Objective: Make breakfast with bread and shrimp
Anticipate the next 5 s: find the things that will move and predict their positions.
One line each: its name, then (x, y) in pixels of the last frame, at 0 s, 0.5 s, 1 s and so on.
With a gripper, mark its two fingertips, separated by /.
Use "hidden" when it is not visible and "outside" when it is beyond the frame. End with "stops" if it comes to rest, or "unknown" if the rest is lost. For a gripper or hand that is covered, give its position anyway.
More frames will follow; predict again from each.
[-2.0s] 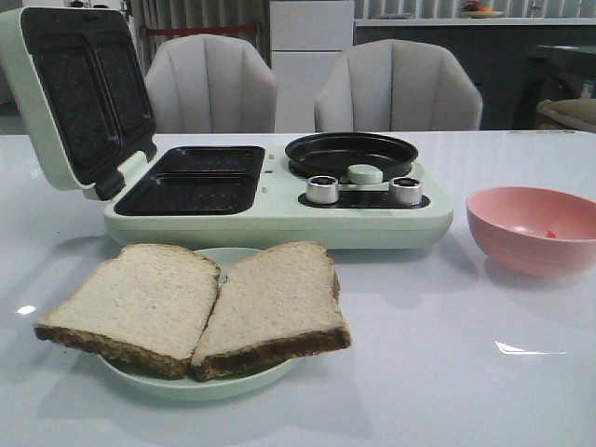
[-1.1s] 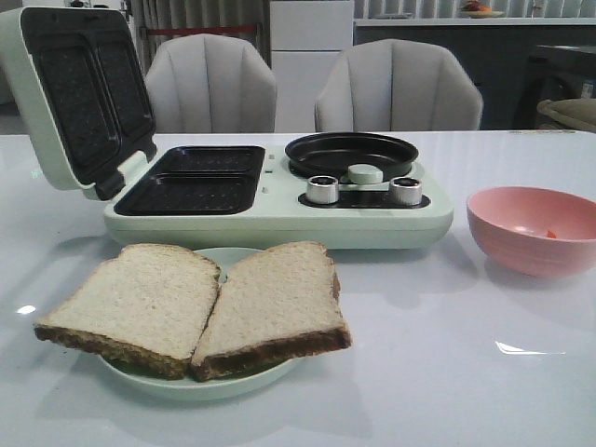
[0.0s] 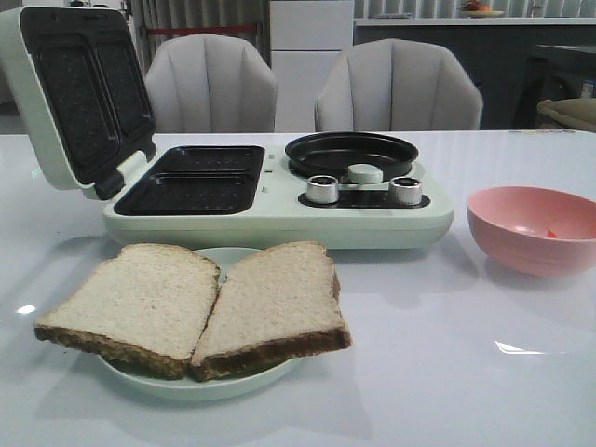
bread slice: (136, 307) (136, 307) (136, 307) (136, 307) (136, 307) (136, 307) (136, 307) (138, 307) (143, 300) (131, 227) (139, 72)
robot's left gripper: outside outside outside outside outside (8, 297)/outside (63, 311)/(14, 398) (92, 315)/(50, 385) (83, 329)/(69, 351) (66, 210)/(59, 233) (65, 42)/(63, 63)

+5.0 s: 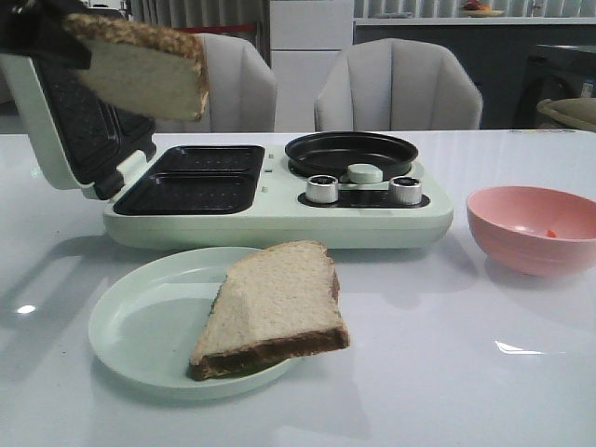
bread slice: (140, 67) (203, 41) (210, 79) (216, 119) (212, 147) (213, 155) (215, 155) stops
robot's left gripper: (68, 34)/(67, 56) (160, 8)/(161, 24) (182, 66)/(183, 79) (187, 102)/(188, 114) (177, 139)/(177, 151) (179, 161)/(179, 172) (181, 139)/(187, 180) (163, 131)/(183, 173) (134, 38)/(172, 73) outside outside

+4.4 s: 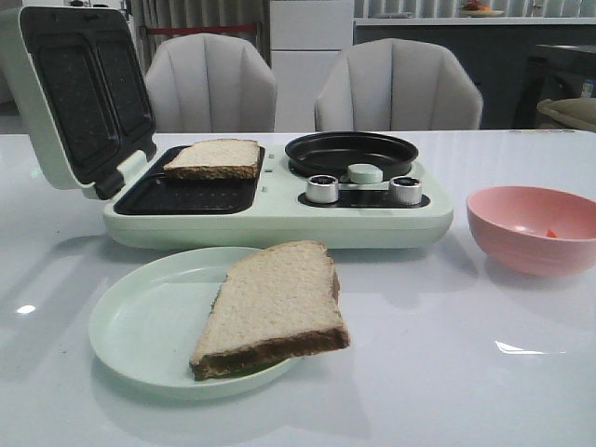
robot's right gripper: outside outside outside outside outside outside outside outside (417, 193)/(483, 221) (322, 240)/(379, 269) (291, 269)/(345, 296)

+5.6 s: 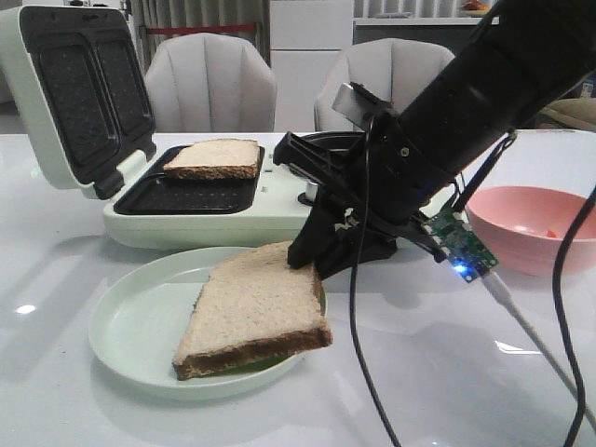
bread slice: (256, 310) (255, 250) (222, 141) (186, 151) (183, 164) (190, 174) stops
robot's right gripper: (293, 263)/(313, 274) (290, 191)/(310, 204) (259, 86)/(277, 100) (215, 104)/(230, 115) (215, 122)/(230, 133) (205, 123)/(249, 142) (250, 20)/(298, 24) outside outside outside outside

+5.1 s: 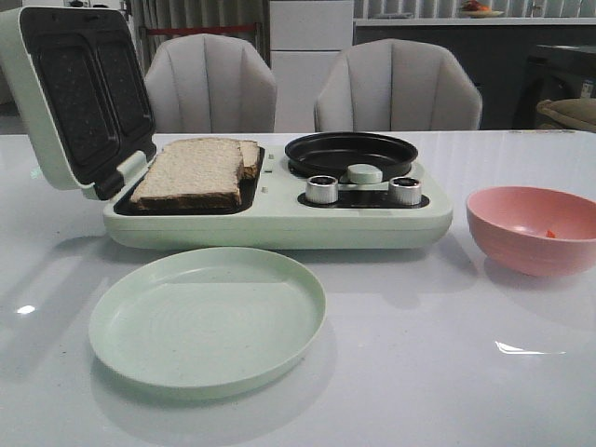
mint green sandwich maker lid: (76, 99) (76, 99) (76, 99) (76, 99) (76, 99) (76, 99) (81, 98) (90, 96) (160, 116) (192, 153) (191, 149)
robot's left gripper: outside outside outside outside outside outside/(19, 8) (40, 60)/(55, 32) (65, 53)/(73, 36) (179, 47)/(189, 31) (254, 136)/(263, 134) (241, 114)/(250, 113)

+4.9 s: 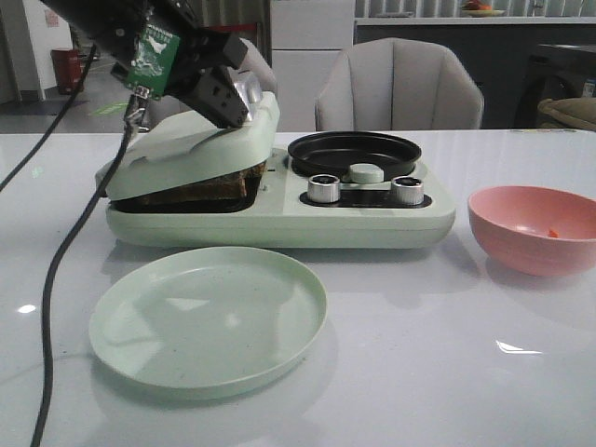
robot's left gripper: (248, 129)/(257, 127) outside outside outside outside outside outside outside stops
robot's right gripper: outside outside outside outside outside outside outside outside outside outside (571, 238)/outside

